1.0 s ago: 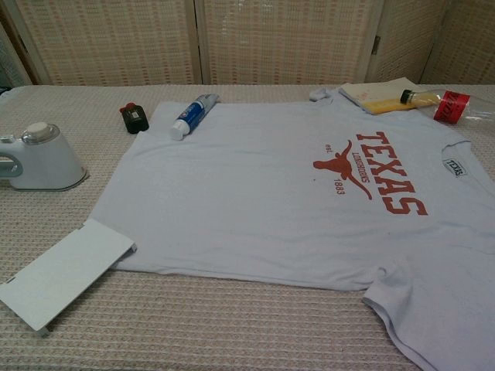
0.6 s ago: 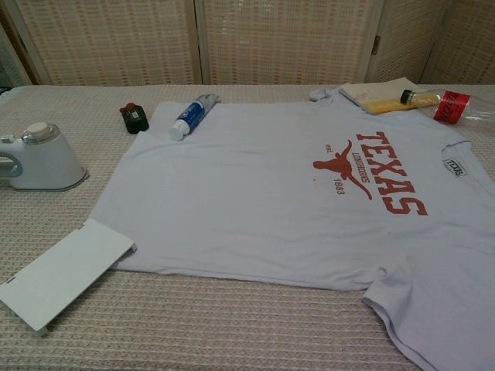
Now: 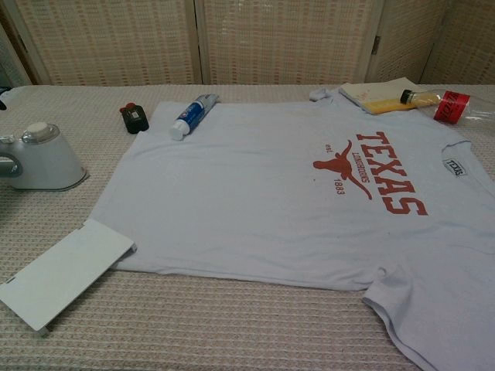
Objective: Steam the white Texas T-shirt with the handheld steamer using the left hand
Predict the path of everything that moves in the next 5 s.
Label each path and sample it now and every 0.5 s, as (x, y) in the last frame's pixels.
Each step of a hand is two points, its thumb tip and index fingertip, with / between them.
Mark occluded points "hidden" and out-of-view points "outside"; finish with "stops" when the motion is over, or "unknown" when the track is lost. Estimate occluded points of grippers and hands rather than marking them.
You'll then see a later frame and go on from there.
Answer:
white handheld steamer: (32, 158) (32, 158) (32, 158) (45, 155) (82, 127) (175, 142) (208, 159) (192, 165) (133, 145) (130, 126) (177, 143)
left robot hand: (0, 158)/(5, 108) (4, 164)/(14, 127) (13, 166)/(17, 136) (28, 161)/(29, 130) (65, 137)/(67, 101) (157, 146)/(165, 113) (193, 161)/(201, 128) (179, 167)/(184, 138) (121, 150)/(123, 119) (118, 134)/(116, 101) (163, 148)/(165, 116)
right robot hand: outside outside outside outside outside (493, 247)/(457, 220) (484, 253)/(411, 232) (478, 258)/(407, 237) (473, 257)/(403, 237) (471, 257)/(400, 237) (475, 256)/(404, 236)

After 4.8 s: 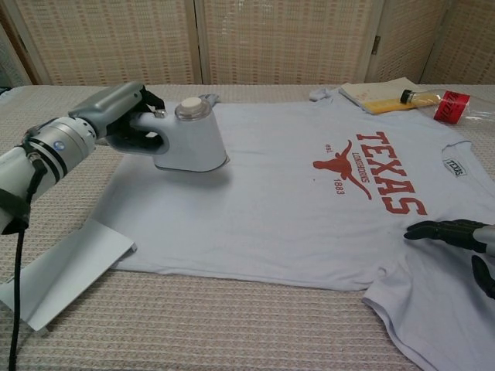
white handheld steamer: (176, 136) (179, 154) (165, 166) (110, 157) (158, 163) (212, 195) (151, 171) (84, 151) (54, 145) (52, 152) (52, 152)
left robot hand: (162, 141)/(163, 109) (164, 157)/(167, 126) (150, 168)/(154, 138) (94, 159)/(99, 129) (140, 166)/(147, 133) (191, 194)/(199, 162) (134, 174)/(138, 144) (68, 157)/(68, 127) (37, 152)/(38, 114) (28, 161)/(33, 103) (17, 166)/(22, 94)
right robot hand: (475, 256)/(404, 236) (475, 256)/(404, 236) (474, 256)/(404, 236) (472, 256)/(401, 235) (475, 255)/(404, 234) (478, 256)/(407, 236) (472, 255)/(402, 235) (474, 245)/(403, 225) (488, 227)/(414, 205) (493, 200)/(441, 173) (493, 170)/(470, 139)

